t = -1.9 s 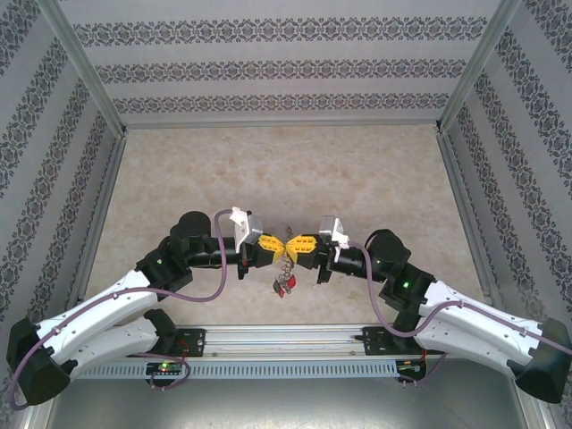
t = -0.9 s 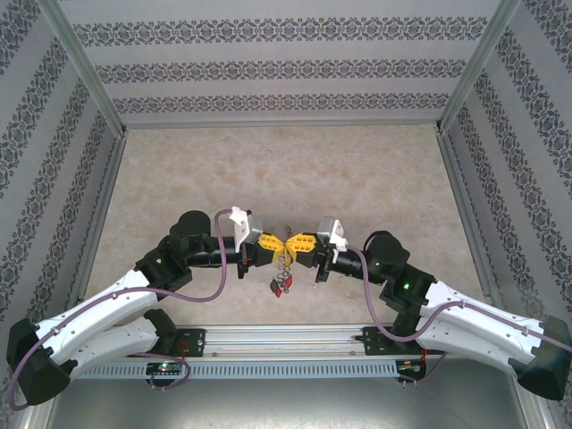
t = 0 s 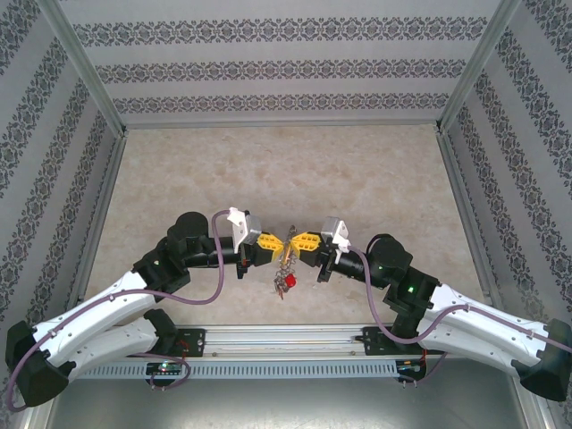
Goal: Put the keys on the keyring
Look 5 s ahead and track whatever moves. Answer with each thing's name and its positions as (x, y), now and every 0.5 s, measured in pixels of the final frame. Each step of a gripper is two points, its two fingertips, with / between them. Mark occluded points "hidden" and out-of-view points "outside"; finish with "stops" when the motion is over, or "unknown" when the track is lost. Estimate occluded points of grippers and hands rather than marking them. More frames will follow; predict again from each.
yellow-tagged key: (294, 250) (293, 256) (294, 256) (294, 260) (294, 264) (296, 265) (299, 263) (291, 262) (281, 262) stops
robot's left gripper: (283, 247)/(283, 247) (280, 247)/(280, 247) (280, 245)/(280, 245) (282, 247)/(284, 257) (286, 257)/(287, 264) (289, 261)/(289, 262) (283, 258)/(283, 258) stops
robot's right gripper: (293, 241)/(293, 240) (295, 243)/(295, 242) (293, 246)/(293, 246) (290, 251)/(290, 250) (289, 254)/(289, 253) (287, 256)/(288, 255) (295, 254)/(295, 253) (293, 253)/(295, 249) (299, 256)/(306, 239) (290, 258)/(295, 245) (290, 258)/(294, 247)

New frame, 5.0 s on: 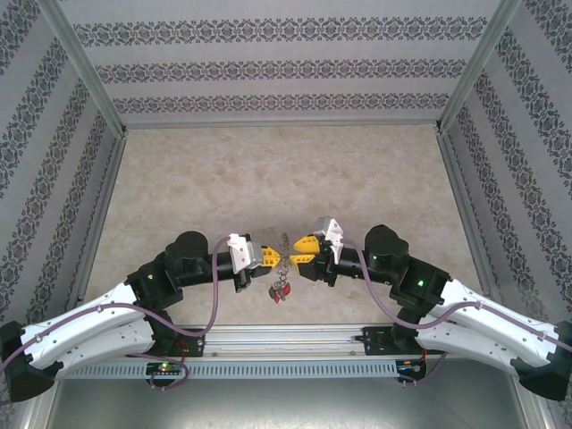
metal keyring with red-tagged keys: (283, 265) (285, 267) (288, 269) (291, 270) (291, 270) (292, 272) stops
yellow-tagged key: (281, 265) (286, 266) (291, 267) (295, 266) (299, 260) (299, 263) (299, 267) (299, 270) (297, 270) stops
robot's left gripper: (280, 258)/(280, 259) (281, 259)/(281, 259) (281, 260)/(281, 260) (279, 249)/(282, 261) (287, 251)/(289, 263) (292, 251)/(294, 262) (296, 260)/(296, 265) (295, 260)/(296, 267) (292, 262)/(292, 269) (291, 264)/(291, 270) (291, 267)/(291, 267)
robot's right gripper: (290, 258)/(294, 247) (285, 266)/(290, 253) (285, 262)/(285, 262) (294, 263)/(294, 262) (298, 260)/(298, 259) (297, 264)/(298, 263) (298, 266)/(299, 265) (299, 267)/(299, 267) (297, 268)/(298, 267) (295, 270)/(295, 269) (296, 274)/(298, 263)

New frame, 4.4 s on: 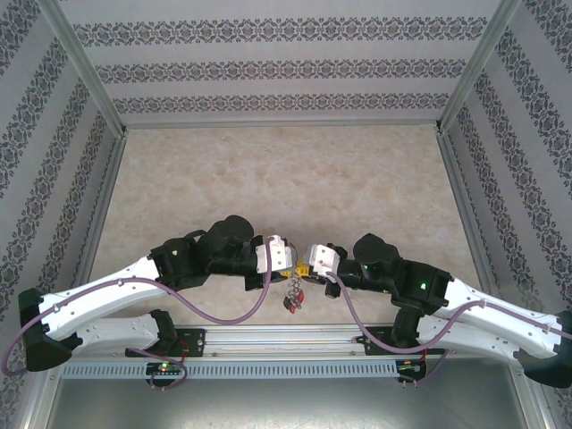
robot's right gripper: (296, 268)/(296, 267) (296, 270)/(296, 269) (299, 278)/(305, 258) (294, 270)/(295, 269) (294, 268)/(295, 267) (289, 266)/(289, 265) (301, 270)/(304, 257) (290, 282)/(291, 269) (294, 283)/(295, 266) (290, 275)/(291, 272) (293, 274)/(293, 273)

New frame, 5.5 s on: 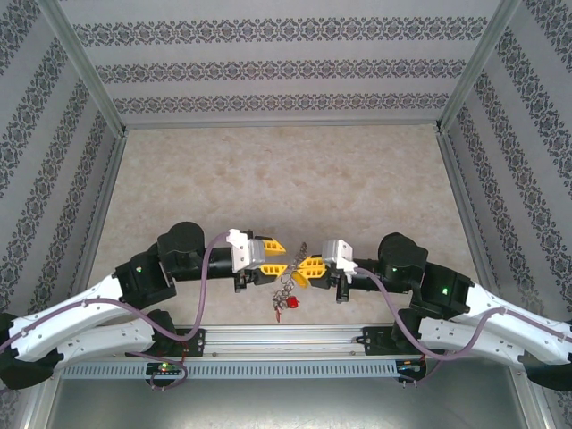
yellow-tagged key: (300, 279) (297, 274) (297, 274) (295, 275) (291, 276) (287, 278) (286, 278) (286, 278) stops
robot's left gripper: (286, 253)/(287, 266) (286, 255)/(287, 267) (289, 259)/(289, 266) (290, 263)/(290, 263) (286, 266)/(286, 266) (285, 270)/(285, 271) stops
robot's right gripper: (298, 271)/(298, 270) (294, 266)/(294, 265) (294, 265)/(294, 264) (294, 267)/(295, 262) (301, 272)/(305, 259) (290, 276)/(291, 270) (292, 278)/(293, 270) (289, 277)/(290, 269) (287, 275)/(288, 272) (287, 280)/(287, 279) (286, 282)/(286, 281)

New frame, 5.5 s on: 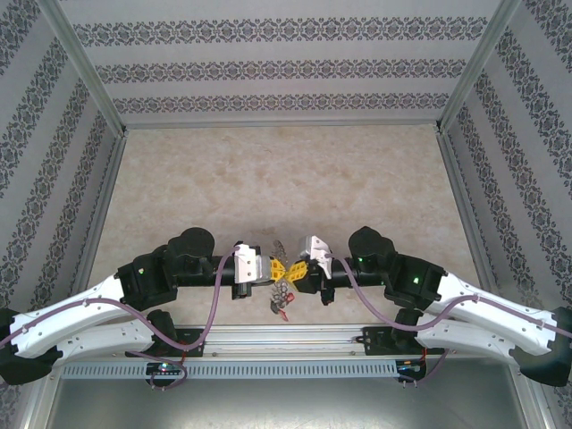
metal keyring with red-tagged keys: (281, 278) (287, 282) (286, 283) (284, 287) (282, 290) (289, 277) (290, 275) (294, 275) (295, 275) (293, 276) (292, 279)
yellow-tagged key: (287, 279) (284, 281) (282, 283) (285, 286) (287, 290) (294, 278) (294, 272) (296, 272) (298, 274) (295, 274) (293, 276)
robot's left gripper: (285, 272)/(285, 272) (283, 272)/(283, 272) (282, 275)/(282, 276) (283, 276)/(283, 276) (284, 279)/(284, 279) (284, 258)/(285, 266) (289, 254)/(291, 266) (293, 258)/(293, 263) (294, 260)/(294, 265) (292, 266)/(292, 266) (289, 268)/(289, 268)
robot's right gripper: (285, 279)/(285, 278) (296, 285)/(298, 274) (294, 289)/(295, 275) (291, 289)/(290, 276) (286, 282)/(286, 280) (293, 270)/(293, 269) (294, 263)/(294, 262) (295, 265)/(296, 264) (298, 265)/(298, 264) (295, 267)/(295, 266) (294, 272)/(296, 262)

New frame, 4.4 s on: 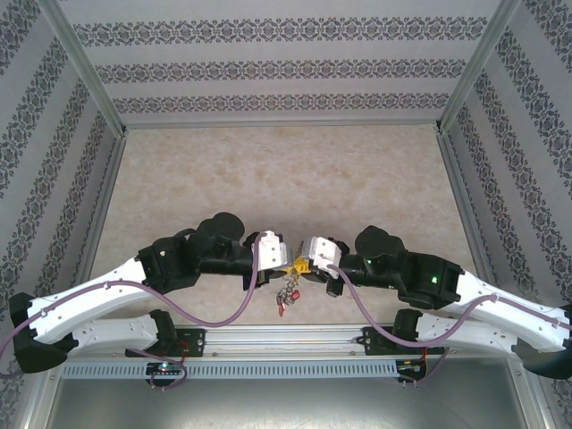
robot's right gripper: (295, 266)/(295, 265) (293, 272)/(295, 261) (295, 276)/(297, 267) (296, 280)/(297, 273) (296, 279)/(297, 274) (296, 280)/(296, 275) (297, 283)/(298, 274) (300, 280)/(301, 272) (300, 280)/(301, 271) (301, 272)/(302, 263) (293, 274)/(294, 272)

